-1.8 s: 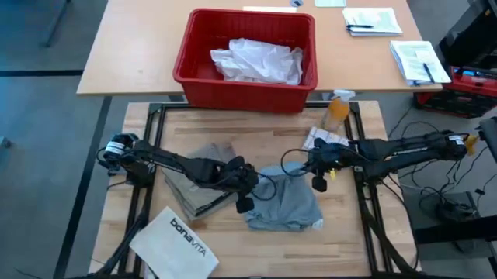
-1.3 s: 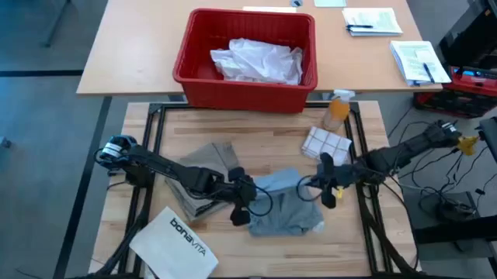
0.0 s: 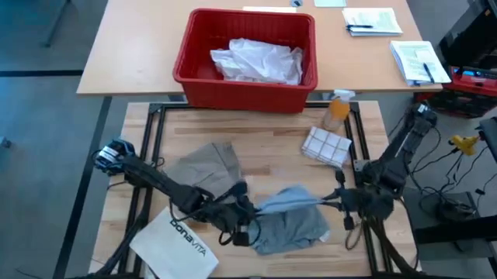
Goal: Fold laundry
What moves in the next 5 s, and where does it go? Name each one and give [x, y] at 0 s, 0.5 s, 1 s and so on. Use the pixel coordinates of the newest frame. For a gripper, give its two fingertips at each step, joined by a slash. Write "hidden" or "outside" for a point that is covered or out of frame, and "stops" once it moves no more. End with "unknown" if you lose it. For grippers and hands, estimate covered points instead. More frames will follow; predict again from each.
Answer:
light blue garment: [289, 220] [292, 225] [293, 231] [293, 239] [294, 243] [293, 246] [290, 248] stops
left gripper: [259, 209]/[259, 212] [268, 233]/[267, 235] [272, 251]/[271, 254] [271, 260]/[270, 263] [277, 262]/[273, 271] [276, 268]/[273, 276] [272, 271]/[268, 277] [268, 273]/[264, 277] [267, 273]/[264, 277] [271, 263]/[269, 272] [280, 241]/[280, 257]
right gripper: [319, 201]/[319, 204] [327, 219]/[327, 222] [332, 237]/[333, 239] [331, 248]/[332, 250] [334, 261]/[344, 271] [314, 249]/[319, 258] [302, 250]/[307, 255] [293, 250]/[296, 252] [292, 246]/[293, 249] [294, 243]/[295, 246] [297, 241]/[298, 243]

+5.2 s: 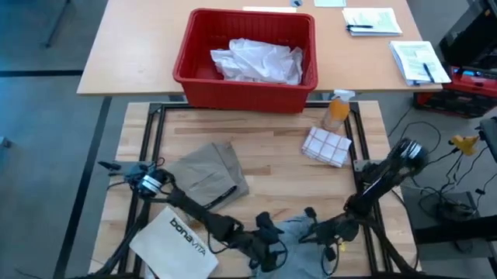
light blue garment: [290, 249] [290, 249] [290, 248] [290, 248] [290, 248] [290, 248] [290, 248] [288, 248] [286, 249] [283, 247] [285, 237]
left gripper: [284, 232]/[285, 251] [281, 233]/[282, 249] [277, 234]/[278, 247] [275, 235]/[277, 245] [280, 233]/[283, 243] [284, 231]/[288, 241] [289, 232]/[292, 241] [287, 235]/[289, 242] [285, 237]/[287, 243] [270, 233]/[272, 238] [254, 222]/[255, 228]
right gripper: [299, 239]/[300, 243] [306, 234]/[307, 237] [312, 228]/[314, 232] [318, 226]/[319, 229] [318, 233]/[318, 237] [318, 241]/[316, 245] [311, 241]/[310, 244] [302, 240]/[302, 243] [294, 238]/[294, 241] [295, 234]/[296, 237] [297, 223]/[298, 226]

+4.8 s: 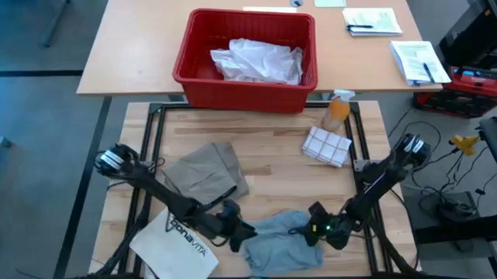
light blue garment: [281, 243] [290, 228] [284, 195] [259, 181] [256, 180] [250, 191] [255, 197] [255, 192] [256, 189] [254, 192] [231, 192]
left gripper: [256, 229]/[257, 234] [252, 213]/[253, 219] [235, 195]/[235, 202] [221, 171]/[223, 177] [233, 158]/[235, 162] [234, 147]/[234, 152] [224, 153]/[222, 158] [230, 171]/[225, 177] [243, 147]/[240, 154] [225, 124]/[224, 131] [189, 131]/[189, 138]
right gripper: [296, 229]/[297, 232] [299, 215]/[300, 217] [283, 195]/[285, 197] [262, 167]/[263, 170] [259, 165]/[260, 167] [257, 174]/[259, 176] [260, 177]/[261, 179] [262, 168]/[264, 171] [261, 163]/[263, 165] [256, 162]/[258, 164] [229, 171]/[231, 173]

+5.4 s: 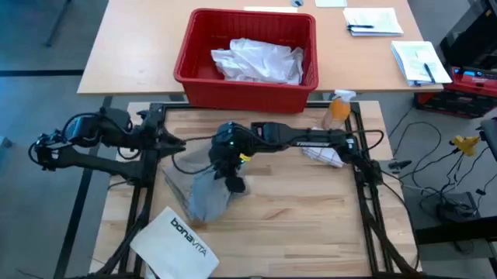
light blue garment: [213, 188] [215, 166] [220, 150] [230, 142] [236, 139] [229, 142] [214, 158] [198, 180] [196, 186] [198, 188] [202, 186]
left gripper: [186, 143]/[186, 149] [196, 150]/[198, 156] [205, 151]/[211, 159] [209, 142]/[225, 154] [219, 140]/[238, 150] [220, 150]/[231, 155] [201, 164]/[206, 167] [174, 177]/[177, 180] [170, 182]/[173, 185] [171, 181]/[174, 184] [177, 177]/[180, 180]
right gripper: [214, 177]/[217, 178] [217, 152]/[220, 154] [222, 134]/[225, 136] [230, 125]/[233, 126] [236, 120]/[238, 122] [239, 127]/[241, 128] [230, 146]/[232, 147] [214, 169]/[216, 170] [210, 177]/[213, 178] [211, 177]/[214, 178] [215, 172]/[217, 174]

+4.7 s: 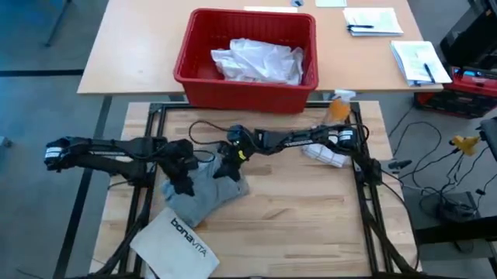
left gripper: [175, 180]/[178, 182] [179, 175]/[182, 178] [182, 172]/[185, 174] [183, 169]/[183, 174] [184, 166]/[181, 173] [182, 168]/[178, 177] [178, 178]/[174, 187] [173, 187]/[170, 197] [173, 193]/[169, 203] [178, 193]/[173, 201] [175, 195]/[171, 203]
right gripper: [213, 176]/[215, 177] [216, 170]/[218, 171] [218, 165]/[221, 167] [218, 166]/[221, 168] [218, 168]/[221, 169] [219, 168]/[221, 170] [219, 169]/[222, 171] [220, 170]/[222, 172] [219, 173]/[222, 175] [217, 179]/[220, 181] [223, 181]/[225, 182]

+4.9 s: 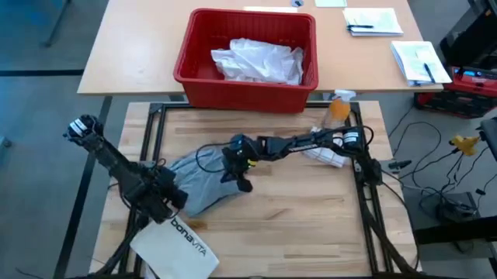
light blue garment: [203, 179] [203, 179] [206, 179] [206, 180] [204, 180] [204, 180] [204, 180] [205, 180] [205, 179] [201, 176] [194, 172]
folded gray trousers: [207, 180] [207, 180] [207, 180] [207, 180] [207, 180] [207, 180] [207, 180] [207, 180] [206, 179] [203, 177] [197, 173]
left gripper: [175, 194]/[171, 201] [174, 201]/[171, 208] [196, 188]/[192, 199] [197, 170]/[192, 179] [188, 175]/[182, 182] [186, 177]/[181, 184] [186, 175]/[181, 182] [191, 180]/[186, 186] [205, 198]/[201, 203] [194, 195]/[191, 201] [185, 192]/[182, 198]
right gripper: [221, 181]/[223, 182] [231, 182]/[233, 184] [238, 177]/[241, 179] [224, 177]/[227, 178] [222, 178]/[224, 181] [227, 178]/[230, 180] [226, 172]/[228, 174] [225, 174]/[227, 176] [228, 181]/[230, 183] [228, 176]/[231, 177] [232, 168]/[235, 170]

